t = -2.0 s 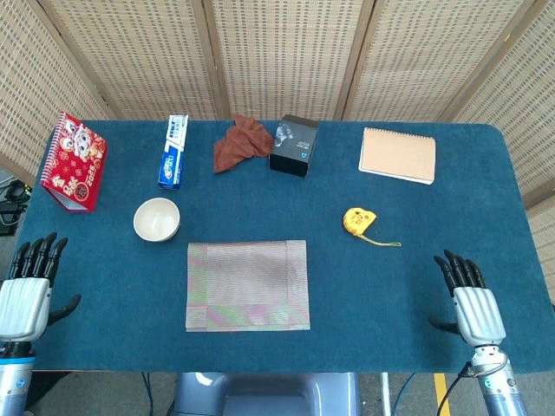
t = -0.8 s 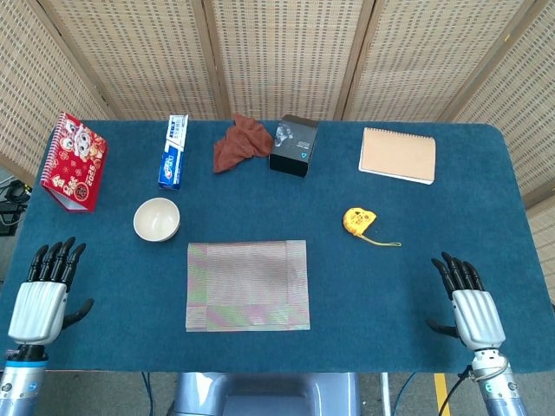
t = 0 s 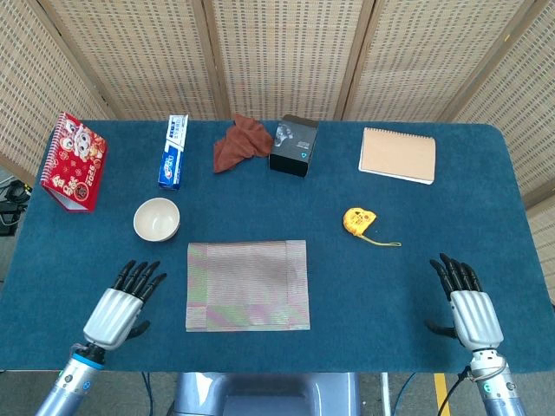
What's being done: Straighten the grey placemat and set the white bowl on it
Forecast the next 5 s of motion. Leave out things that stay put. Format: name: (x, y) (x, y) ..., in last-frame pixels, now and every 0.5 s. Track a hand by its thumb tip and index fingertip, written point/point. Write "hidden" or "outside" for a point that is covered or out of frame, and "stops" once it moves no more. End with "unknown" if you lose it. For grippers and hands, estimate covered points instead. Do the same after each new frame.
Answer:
grey placemat: (248, 286) (248, 286) (248, 286) (248, 286) (249, 285) (252, 282) (250, 285) (247, 289) (241, 287) (234, 267) (231, 255)
left hand: (148, 322)/(166, 275) (173, 327)/(194, 282) (180, 330)/(202, 286) (186, 326)/(206, 284) (190, 325)/(210, 283) (197, 314)/(212, 284) (200, 309)/(209, 287) (190, 299)/(195, 281) (177, 262)/(180, 248) (170, 229)/(172, 211) (165, 223)/(163, 183)

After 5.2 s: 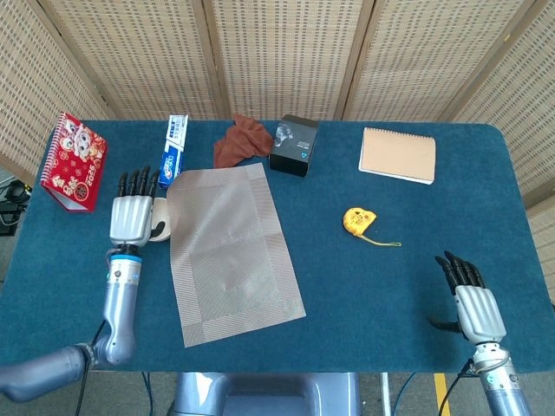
left hand: (163, 224)/(158, 172) (107, 264)/(95, 207) (63, 299)/(41, 242) (49, 306)/(22, 249) (50, 304)/(24, 248) (52, 303)/(26, 247) (52, 302)/(24, 246) (54, 302)/(27, 246) (55, 303)/(28, 247) (56, 304)/(30, 247) (59, 304)/(34, 248)
right hand: (428, 319)/(436, 257) (424, 323)/(428, 262) (409, 327)/(406, 268) (364, 333)/(351, 278) (316, 332)/(297, 285) (304, 322)/(285, 279) (302, 320)/(284, 278) (292, 313)/(277, 278) (289, 317)/(273, 289) (285, 313)/(278, 295) (288, 310)/(285, 300)

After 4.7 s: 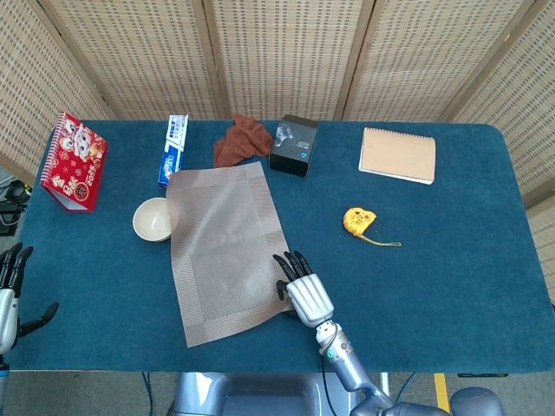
grey placemat: (230, 254) (232, 252) (236, 251) (254, 256) (304, 268) (335, 267) stops
left hand: (57, 304)/(32, 247) (60, 304)/(36, 248) (62, 304)/(39, 248) (65, 306)/(44, 250) (68, 307)/(47, 251) (71, 307)/(52, 251) (82, 300)/(69, 246) (123, 276)/(126, 227) (172, 269)/(184, 232) (215, 264)/(232, 236) (235, 260)/(250, 237)
right hand: (285, 312)/(282, 298) (290, 309)/(288, 301) (297, 308)/(295, 298) (330, 296)/(330, 288) (394, 283)/(393, 274) (439, 274)/(438, 253) (446, 283)/(454, 224) (445, 295)/(461, 235) (449, 294)/(468, 232) (453, 292)/(476, 229) (457, 289)/(484, 226)

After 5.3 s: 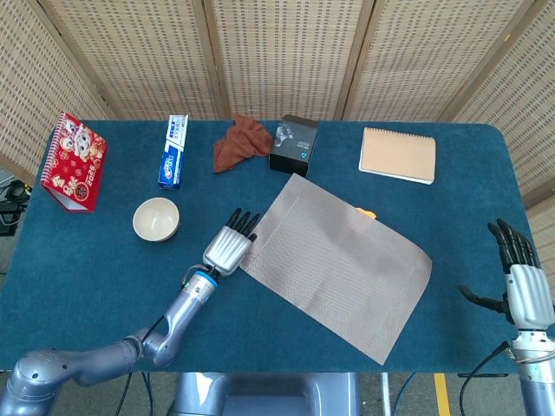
grey placemat: (335, 267) (334, 267) (324, 268) (297, 272) (279, 282) (273, 289) stops
left hand: (243, 258)/(255, 237) (245, 258)/(255, 242) (233, 262)/(242, 247) (204, 273)/(211, 258) (190, 301)/(197, 288) (188, 321)/(198, 309) (174, 330)/(198, 291) (148, 289)/(159, 250) (143, 266)/(149, 235) (145, 250)/(149, 227) (155, 245)/(160, 226)
right hand: (460, 288)/(489, 224) (458, 288)/(486, 225) (454, 292)/(479, 228) (448, 294)/(471, 231) (442, 298)/(463, 236) (440, 300)/(459, 238) (437, 303)/(454, 240) stops

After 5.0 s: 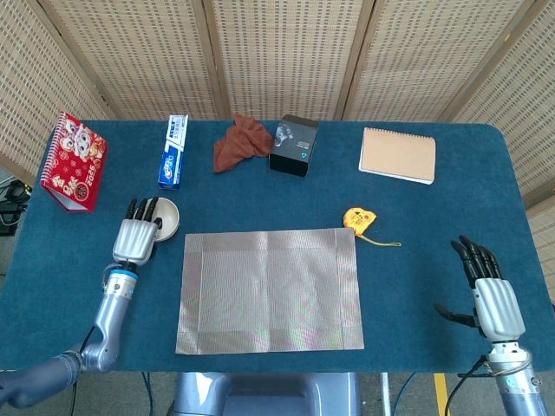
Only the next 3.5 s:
white bowl: (156, 219) (162, 224) (161, 224) (199, 237) (253, 273) (263, 283) stops
left hand: (155, 245)/(160, 226) (159, 247)/(164, 230) (157, 249)/(162, 230) (192, 261)/(199, 244) (244, 292)/(253, 275) (250, 300)/(265, 278) (236, 292)/(256, 260) (165, 279)/(174, 239)

